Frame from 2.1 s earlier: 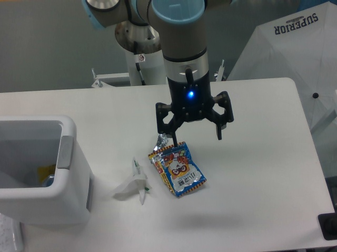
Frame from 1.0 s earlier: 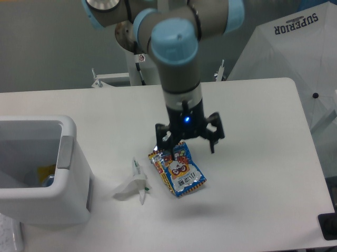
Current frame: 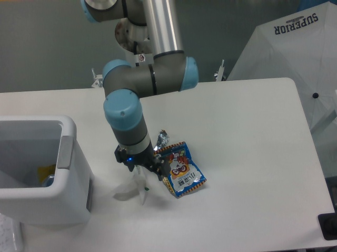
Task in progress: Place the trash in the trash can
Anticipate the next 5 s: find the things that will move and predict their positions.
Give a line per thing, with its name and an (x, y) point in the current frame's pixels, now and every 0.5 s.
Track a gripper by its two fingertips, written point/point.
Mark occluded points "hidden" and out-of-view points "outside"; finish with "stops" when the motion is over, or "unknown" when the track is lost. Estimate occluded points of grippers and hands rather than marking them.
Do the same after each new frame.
crumpled white plastic wrapper: (134, 185) (134, 185) (137, 186) (142, 188) (153, 193) (134, 174) (82, 150) (32, 143) (26, 148) (23, 157) (33, 172)
gripper: (161, 177)/(134, 168) (153, 186)/(128, 176) (145, 184)/(134, 180) (142, 182)/(142, 182) (163, 185)/(163, 185) (159, 169)/(159, 169) (68, 135)/(68, 135) (42, 136)/(42, 136) (30, 141)/(30, 141) (21, 148)/(20, 148) (45, 149)/outside

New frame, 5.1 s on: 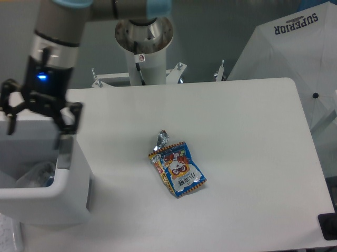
blue cartoon snack packet: (177, 168) (177, 168) (177, 168) (177, 168) (177, 168) (177, 168) (177, 168) (177, 168) (174, 169) (173, 171) (175, 177)
gripper: (47, 145)/(2, 130) (186, 148)/(148, 153) (227, 165)/(194, 172) (220, 166)/(190, 168) (216, 172)/(187, 170) (213, 176)/(185, 174) (209, 176)/(182, 174) (204, 177)/(181, 175) (198, 176)/(187, 175) (193, 176)/(190, 176) (193, 177)/(192, 177)

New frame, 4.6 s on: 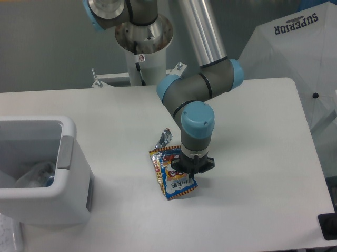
blue cartoon snack packet: (173, 171) (176, 178) (178, 185) (168, 198) (147, 189) (92, 147) (28, 115) (9, 129) (10, 144) (14, 156) (27, 161)
gripper: (193, 176)/(191, 176) (194, 178)/(193, 178) (197, 182)/(196, 182) (186, 190)/(185, 190) (172, 177)/(170, 177) (124, 129)/(122, 128) (58, 104)/(55, 103) (41, 120)/(38, 119) (34, 141)/(32, 140) (40, 154)/(37, 153) (41, 158)/(20, 147)

